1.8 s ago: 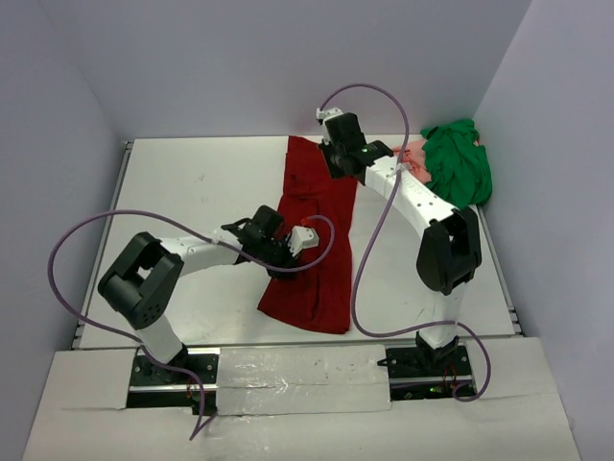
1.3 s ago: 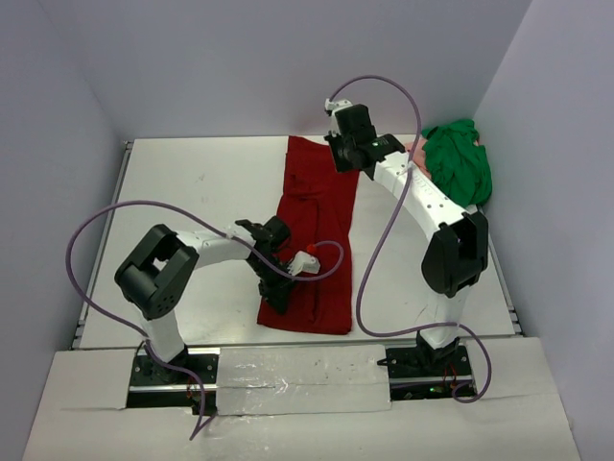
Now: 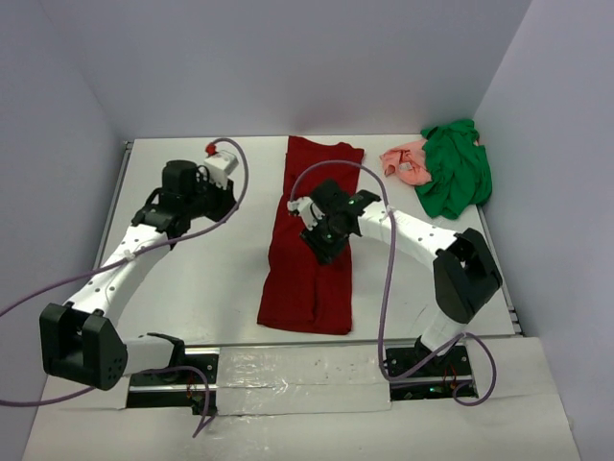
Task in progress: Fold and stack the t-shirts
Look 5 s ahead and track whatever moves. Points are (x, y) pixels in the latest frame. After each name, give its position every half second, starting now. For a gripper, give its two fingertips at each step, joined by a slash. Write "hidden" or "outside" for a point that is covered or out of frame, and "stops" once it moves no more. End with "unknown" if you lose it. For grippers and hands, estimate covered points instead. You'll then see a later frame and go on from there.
robot's left gripper: (234, 203)/(238, 206) (218, 200)/(224, 202) (220, 201)/(226, 203) (221, 200)/(226, 203) (222, 202)/(227, 205) (221, 202)/(227, 204) (222, 202)/(227, 204) (223, 202)/(228, 205) (224, 204)/(229, 207) stops
robot's right gripper: (321, 263)/(326, 256) (322, 299)/(330, 283) (323, 311)/(330, 293) (316, 320)/(321, 301) (317, 323)/(321, 306) (319, 319)/(320, 315) (321, 317)/(321, 317) (321, 307)/(321, 307) (306, 294)/(306, 294) (298, 315)/(298, 315) (295, 335)/(296, 322)

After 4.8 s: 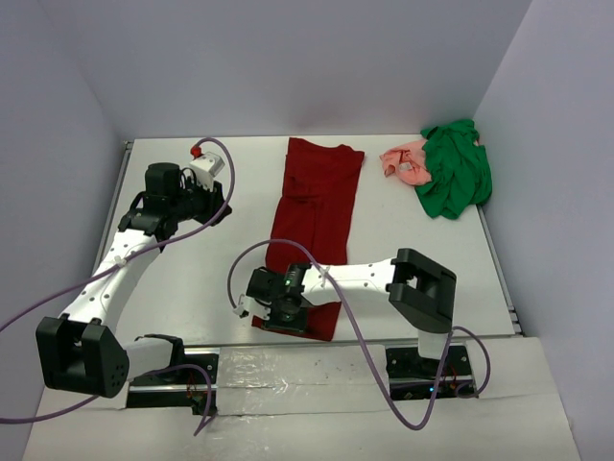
red t-shirt: (309, 242) (309, 242) (309, 242) (309, 242) (309, 242) (309, 241) (309, 240) (312, 235) (315, 218) (316, 210) (316, 207)
robot's right gripper: (296, 333)/(297, 325) (291, 328)/(293, 314) (303, 324)/(304, 310) (300, 341)/(300, 322) (295, 335)/(295, 318) (292, 325)/(293, 320) (293, 319)/(293, 319) (295, 310)/(295, 310) (300, 259)/(300, 259) (309, 226)/(309, 226) (318, 204)/(318, 204)

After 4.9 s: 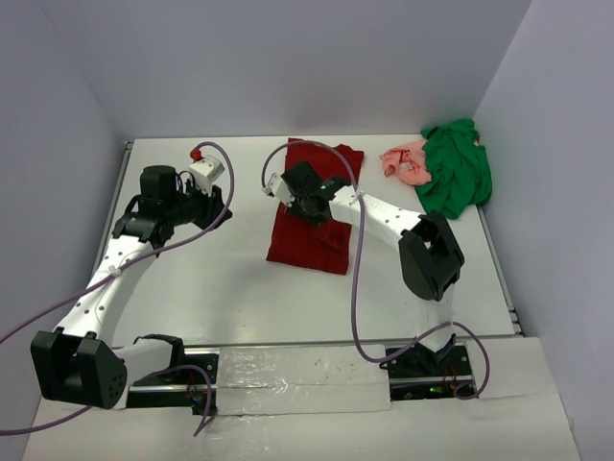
robot's right gripper: (315, 214)/(315, 214) (314, 195)/(314, 195) (310, 209)/(320, 194) (313, 204)/(313, 203) (302, 223)/(302, 223) (326, 225)/(326, 225) (328, 223)/(328, 223) (306, 248)/(313, 233) (318, 260)/(323, 245) (318, 251)/(320, 241) (316, 248)/(316, 248)

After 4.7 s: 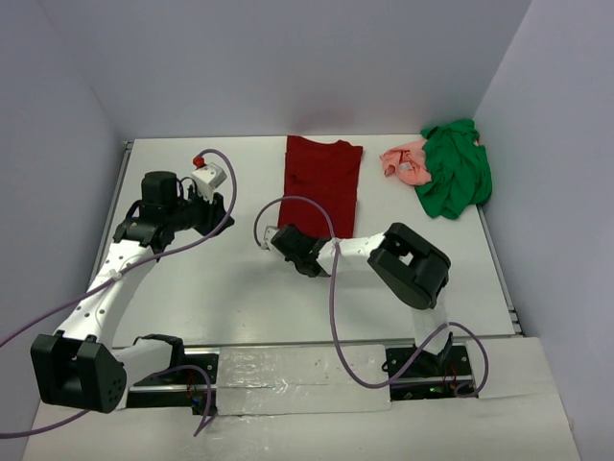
red t-shirt: (319, 201) (313, 229) (305, 262) (305, 243) (306, 229) (306, 228) (306, 228) (304, 227) (298, 227) (282, 228) (275, 229)
robot's left gripper: (228, 216)/(234, 220) (228, 216)/(234, 220) (228, 217)/(234, 221) (229, 218)/(234, 223) (229, 220)/(235, 224) (230, 220)/(236, 225) (230, 220)/(236, 225) (225, 215)/(231, 220) (215, 206)/(223, 211) (196, 198)/(205, 202) (205, 198)/(208, 201)
robot's right gripper: (318, 243)/(318, 243) (309, 272)/(309, 272) (300, 316)/(300, 316) (306, 247)/(306, 247) (314, 202)/(314, 202) (315, 200)/(323, 187) (309, 187)/(313, 183) (308, 219)/(308, 219) (304, 239)/(304, 239) (252, 237)/(252, 237) (245, 182)/(245, 182)

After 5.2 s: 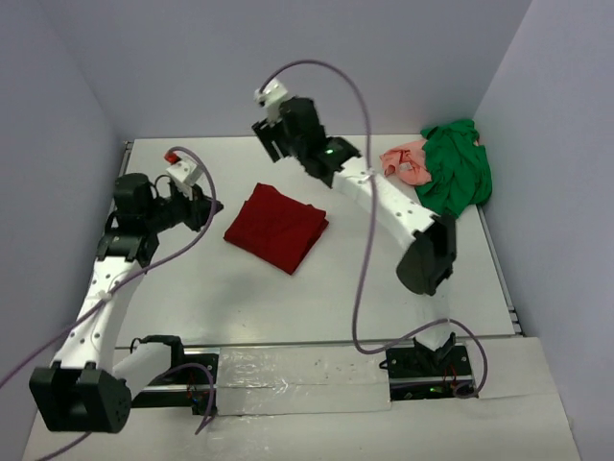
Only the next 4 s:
red t-shirt: (275, 229) (275, 229) (275, 229) (275, 229) (254, 206) (218, 182) (166, 178) (156, 158) (154, 158)
robot's left gripper: (222, 204)/(223, 205) (261, 234)/(263, 235) (278, 220)/(290, 231) (274, 219)/(284, 226) (285, 212)/(285, 212) (206, 181)/(206, 181) (164, 181)/(164, 181) (152, 155)/(152, 155) (133, 149)/(153, 146)
robot's right gripper: (269, 141)/(289, 127) (360, 114)/(396, 103) (352, 155)/(383, 143) (354, 155)/(385, 144) (362, 146)/(395, 136) (381, 132)/(417, 124) (377, 134)/(413, 125) (395, 132)/(433, 124) (377, 148)/(412, 138)

